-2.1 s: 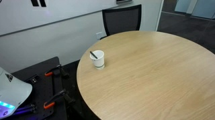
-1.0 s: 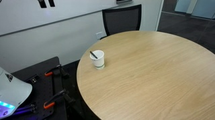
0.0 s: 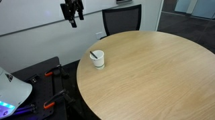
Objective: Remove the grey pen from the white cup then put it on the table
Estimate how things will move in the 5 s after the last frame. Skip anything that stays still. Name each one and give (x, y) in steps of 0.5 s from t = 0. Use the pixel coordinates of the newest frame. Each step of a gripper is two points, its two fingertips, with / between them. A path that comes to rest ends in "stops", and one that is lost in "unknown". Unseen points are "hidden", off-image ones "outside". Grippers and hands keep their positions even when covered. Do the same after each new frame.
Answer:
gripper: (76, 27)/(82, 19) (79, 41)/(85, 33) (81, 47)/(87, 39) (81, 48)/(87, 40) (82, 51)/(89, 42) (86, 51)/(93, 44) (88, 53)/(93, 47) (89, 54)/(92, 50) (89, 55)/(92, 52) stops

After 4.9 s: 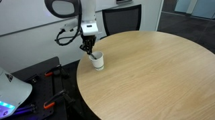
grey pen: (96, 59) (97, 56) (96, 52) (93, 44) (98, 34) (114, 31) (120, 31) (130, 39) (138, 49) (139, 58) (137, 65)
gripper: (89, 54)/(91, 53) (90, 51)/(91, 50) (88, 47)/(89, 45) (83, 38)/(84, 37) (88, 28)/(89, 27) (103, 25)/(104, 23) (109, 26)/(110, 25) (119, 33)/(120, 32) (128, 41)/(129, 40) (130, 51)/(131, 50) (131, 56)/(132, 55)

